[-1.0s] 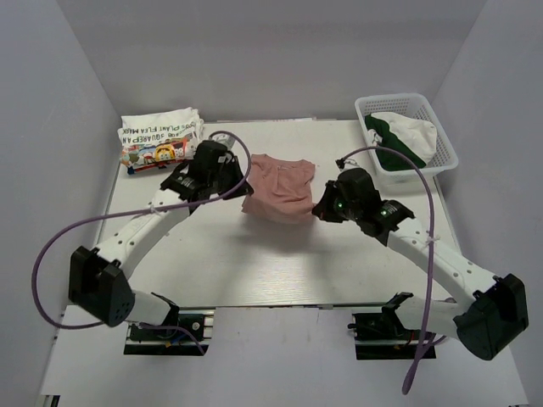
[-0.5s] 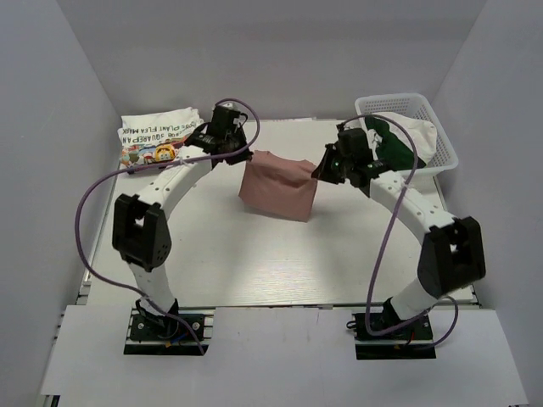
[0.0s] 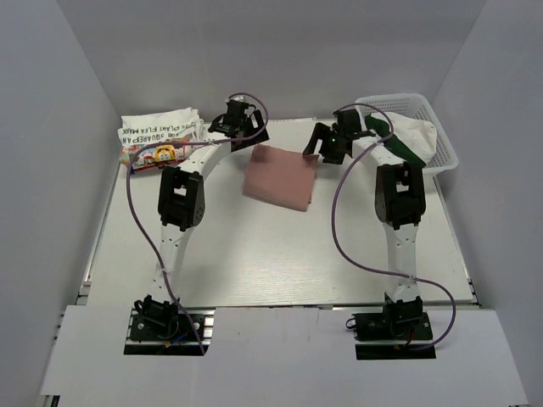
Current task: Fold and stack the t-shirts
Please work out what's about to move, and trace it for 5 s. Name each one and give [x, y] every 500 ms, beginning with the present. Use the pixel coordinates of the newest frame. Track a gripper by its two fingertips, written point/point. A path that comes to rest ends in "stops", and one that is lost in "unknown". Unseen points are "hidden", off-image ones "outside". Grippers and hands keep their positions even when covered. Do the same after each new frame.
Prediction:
pink t-shirt: [281, 177] [281, 177] [279, 180] [260, 211] [259, 212] [259, 213] [255, 209] [229, 178] [204, 147] [193, 123] [178, 133]
robot's left gripper: [245, 144]/[268, 136] [248, 145]/[272, 140] [255, 194]/[275, 189] [238, 230]/[261, 226] [212, 210]/[239, 202] [212, 215]/[233, 209] [234, 203]/[237, 202] [220, 179]/[223, 178] [195, 119]/[198, 119] [175, 94]/[178, 95] [145, 112]/[148, 112]
robot's right gripper: [303, 151]/[322, 158] [297, 155]/[316, 158] [286, 196]/[302, 201] [288, 229]/[307, 230] [293, 226]/[313, 224] [291, 231]/[312, 230] [291, 229]/[311, 228] [293, 227]/[314, 226] [293, 222]/[314, 220] [288, 218]/[310, 215] [286, 221]/[308, 218]

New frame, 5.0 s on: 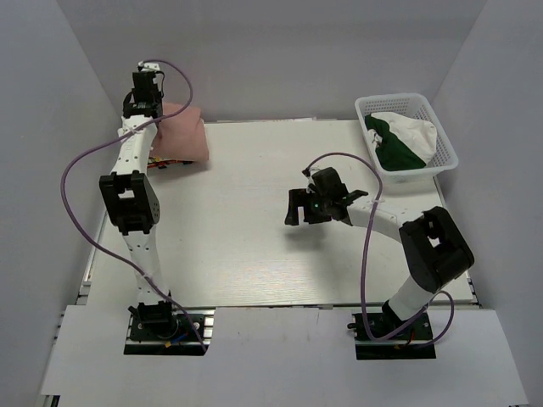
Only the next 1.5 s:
pink t-shirt: [178, 133] [167, 135] [161, 136] [160, 137]
robot's left gripper: [145, 113]/[148, 113] [130, 117]/[133, 117] [120, 123]/[147, 120] [171, 162]/[197, 151]
robot's right gripper: [286, 221]/[308, 218] [284, 221]/[305, 219] [284, 220]/[305, 218] [298, 229]/[320, 227]

